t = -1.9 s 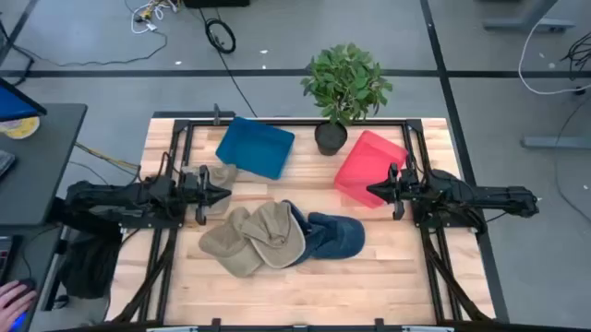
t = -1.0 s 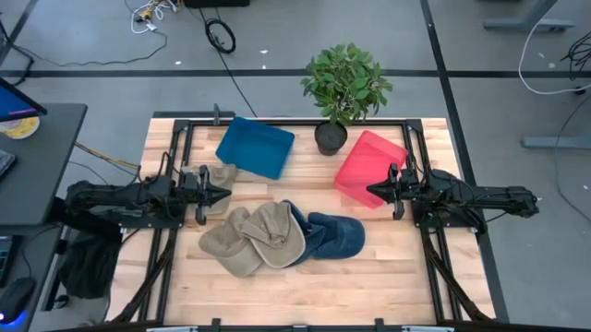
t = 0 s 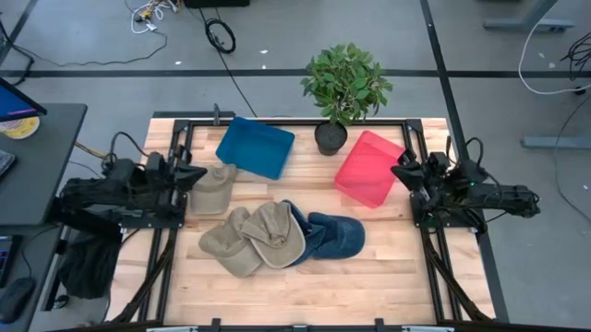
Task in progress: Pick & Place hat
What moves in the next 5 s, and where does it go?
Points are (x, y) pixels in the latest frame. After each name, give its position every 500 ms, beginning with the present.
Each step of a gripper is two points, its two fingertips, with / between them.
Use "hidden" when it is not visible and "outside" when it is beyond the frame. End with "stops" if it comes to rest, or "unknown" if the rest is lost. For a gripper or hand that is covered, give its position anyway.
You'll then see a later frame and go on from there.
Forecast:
robot's left gripper: (209, 171)/(208, 171) (224, 178)/(224, 178) (228, 184)/(228, 184) (246, 187)/(246, 187) (252, 185)/(252, 185) (251, 173)/(251, 173) (251, 172)/(251, 172) (249, 161)/(249, 162) (246, 155)/(246, 155) stops
robot's right gripper: (390, 170)/(390, 168) (368, 186)/(368, 185) (354, 207)/(353, 205) (353, 173)/(353, 170) (341, 185)/(340, 186) (352, 219)/(354, 219) (374, 237)/(375, 237) (367, 233)/(376, 234) (363, 230)/(371, 231) (357, 230)/(364, 232) (350, 235)/(352, 236)

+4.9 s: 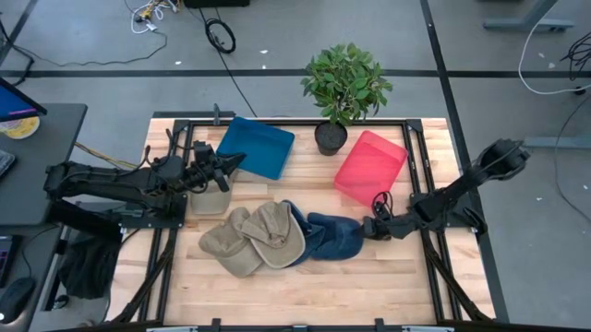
blue denim cap: (334, 237) (332, 242) (339, 255) (339, 239) (341, 199) (348, 179) (360, 176) (394, 161) (399, 158) (402, 159) (397, 170)
blue denim cap: (295, 234) (293, 236) (295, 248) (299, 255) stops
tan cap: (274, 234) (274, 235) (278, 242) (283, 247) stops
robot's right gripper: (351, 234)/(356, 236) (347, 237)/(347, 237) (356, 241)/(356, 241) (364, 234)/(363, 234) (372, 192)/(372, 192) (380, 185)/(379, 185) (391, 179)/(391, 179) (416, 164)/(416, 164) (420, 159)/(420, 159) (415, 164)/(415, 164) (412, 171)/(412, 171)

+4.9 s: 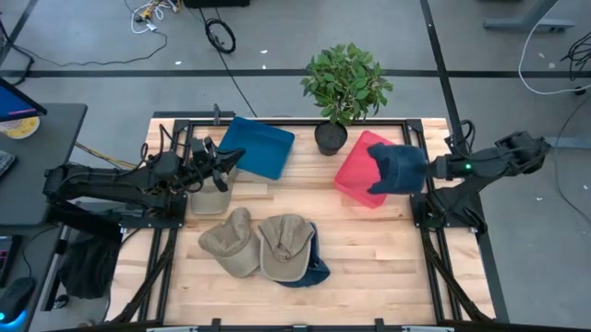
blue denim cap: (399, 169) (387, 173) (378, 176) (376, 170) (374, 156) (378, 148) (381, 144) (381, 144) (381, 146) stops
robot's right gripper: (413, 170)/(413, 170) (407, 176)/(407, 176) (395, 181)/(395, 181) (393, 177)/(393, 176) (393, 158)/(393, 157) (392, 147)/(392, 147) (393, 141)/(394, 141) (391, 140)/(391, 140) stops

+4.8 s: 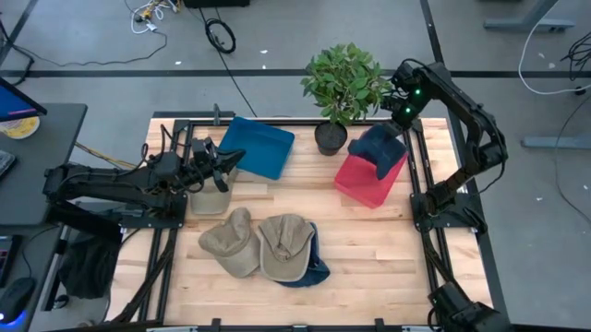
blue denim cap: (379, 149) (381, 150) (383, 151) (384, 151) (385, 149) (385, 152) (384, 159) (383, 165) (380, 164) stops
robot's right gripper: (386, 141)/(386, 141) (390, 138)/(391, 138) (390, 138)/(390, 138) (389, 138)/(389, 138) (392, 138)/(392, 138) (389, 147)/(389, 147) (389, 158)/(389, 158) (384, 158)/(384, 158) (382, 157)/(382, 157) (382, 157)/(385, 152) (389, 160)/(397, 150)

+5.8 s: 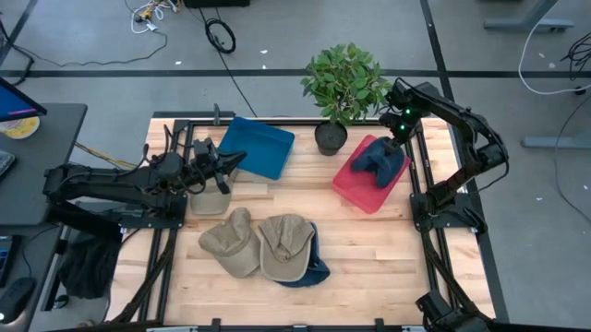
blue denim cap: (300, 255) (300, 255) (300, 255) (300, 255) (300, 255) (300, 255) (300, 256) (301, 257) (301, 259) (296, 247) (286, 228)
tan cap: (284, 247) (284, 247) (284, 247) (284, 247) (284, 247) (284, 247) (284, 248) (283, 251) (283, 253) (280, 246) (277, 234)
robot's right gripper: (386, 156)/(396, 148) (388, 139)/(399, 132) (393, 131)/(403, 126) (397, 148)/(403, 144) (358, 178)/(362, 174) (337, 222)/(344, 221) (317, 239)/(326, 237) (311, 242)/(322, 241) (310, 244)/(316, 244) (306, 241)/(307, 241) (302, 220)/(302, 220)

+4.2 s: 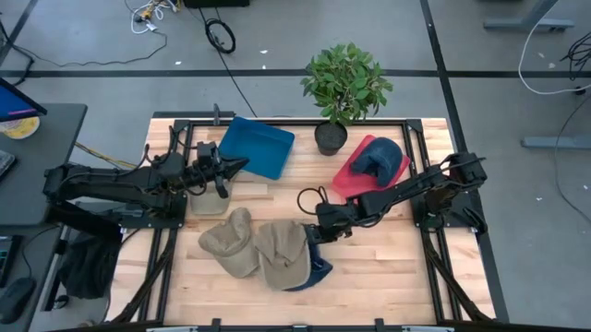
blue denim cap: (301, 259) (292, 240) (283, 220) (279, 205) (280, 195) (286, 197) (289, 208) (275, 199) (300, 121) (293, 105) (290, 101)
tan cap: (283, 254) (279, 241) (276, 229) (286, 234) (309, 255) (319, 264) stops
robot's left gripper: (249, 159)/(249, 159) (249, 159)/(249, 159) (249, 159)/(249, 159) (249, 159)/(249, 159) (249, 159)/(249, 159) (247, 155)/(247, 155) (233, 164)/(233, 164) (233, 164)/(233, 164) (227, 159)/(227, 162) (227, 137)/(230, 160) (251, 122)/(259, 150)
robot's right gripper: (312, 244)/(313, 244) (301, 232)/(301, 232) (300, 216)/(300, 216) (301, 199)/(301, 199) (295, 187)/(295, 186) (314, 179)/(314, 179) (313, 193)/(313, 193) (293, 184)/(293, 183) (325, 116)/(325, 116) (321, 107)/(321, 106) (321, 102)/(321, 102)

